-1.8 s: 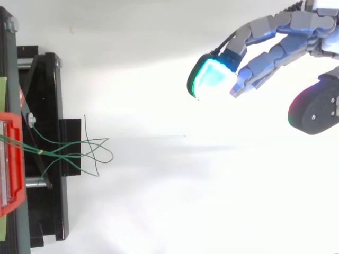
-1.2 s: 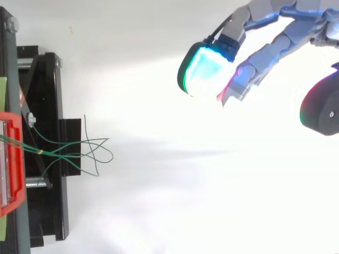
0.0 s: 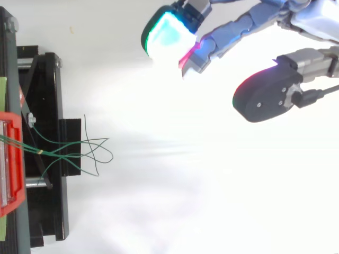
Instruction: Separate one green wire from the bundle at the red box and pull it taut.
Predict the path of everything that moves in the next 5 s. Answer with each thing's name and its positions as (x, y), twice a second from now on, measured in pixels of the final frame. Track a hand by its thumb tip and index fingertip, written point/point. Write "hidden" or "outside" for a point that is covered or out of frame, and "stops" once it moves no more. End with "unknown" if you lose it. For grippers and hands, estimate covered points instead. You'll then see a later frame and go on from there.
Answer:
single green wire: (59, 152) (59, 152) (59, 152) (59, 152) (57, 155) (55, 159) (56, 161) (58, 164) stops
green wire bundle: (61, 153) (61, 153) (61, 153) (61, 153) (59, 158) (56, 163) (56, 165) (57, 168) stops
robot hand: (230, 94)/(158, 60) (216, 78)/(155, 43) (188, 70)/(138, 35) (170, 77)/(128, 39) (137, 125)/(98, 86) (101, 183)/(62, 142) (86, 211)/(51, 172) (84, 217)/(50, 184) (80, 218)/(48, 189) (76, 215)/(48, 187) (71, 212)/(48, 186)

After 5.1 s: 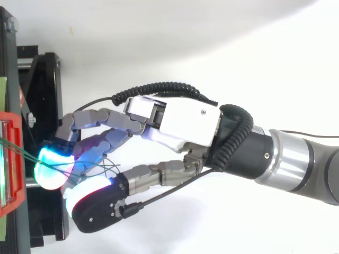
single green wire: (60, 164) (62, 154) (64, 145) (67, 144) (69, 156) (71, 157) (73, 157) (75, 156) (77, 153) (77, 153) (83, 151)
green wire bundle: (58, 169) (61, 160) (63, 151) (65, 152) (67, 169) (67, 170) (71, 168) (72, 171) (71, 175) (73, 177) (76, 170)
robot hand: (70, 211)/(48, 186) (68, 194)/(50, 175) (65, 177)/(52, 164) (60, 171)/(52, 163) (54, 183)/(49, 177) (52, 189)/(49, 178) (46, 177)/(55, 178) (54, 186)/(59, 179) (67, 196)/(66, 178) (61, 187)/(68, 178) (62, 166)/(76, 171)

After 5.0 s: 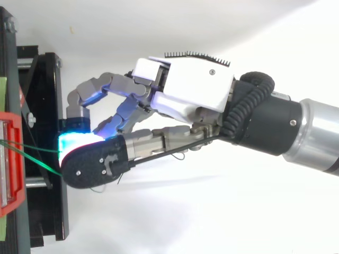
single green wire: (83, 151) (84, 149) (84, 149) (84, 148) (84, 148) (85, 147) (86, 146) stops
green wire bundle: (76, 170) (74, 162) (73, 161) (72, 160) (73, 157) (74, 158) (75, 160) (75, 159) stops
robot hand: (62, 166)/(76, 171) (64, 160)/(79, 169) (63, 154)/(80, 168) (62, 148)/(82, 167) (65, 156)/(82, 165) (65, 152)/(83, 163) (63, 138)/(84, 162) (65, 142)/(84, 161) (67, 152)/(84, 160) (67, 155)/(84, 160) (68, 156)/(85, 160)

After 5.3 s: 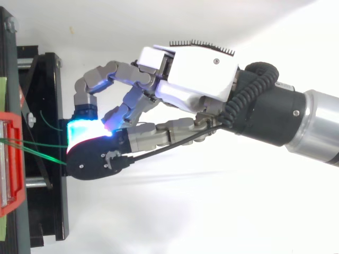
single green wire: (85, 144) (86, 150) (88, 152) stops
robot hand: (68, 157)/(85, 160) (90, 158)/(101, 160) (95, 159)/(105, 161) (97, 162)/(106, 162) stops

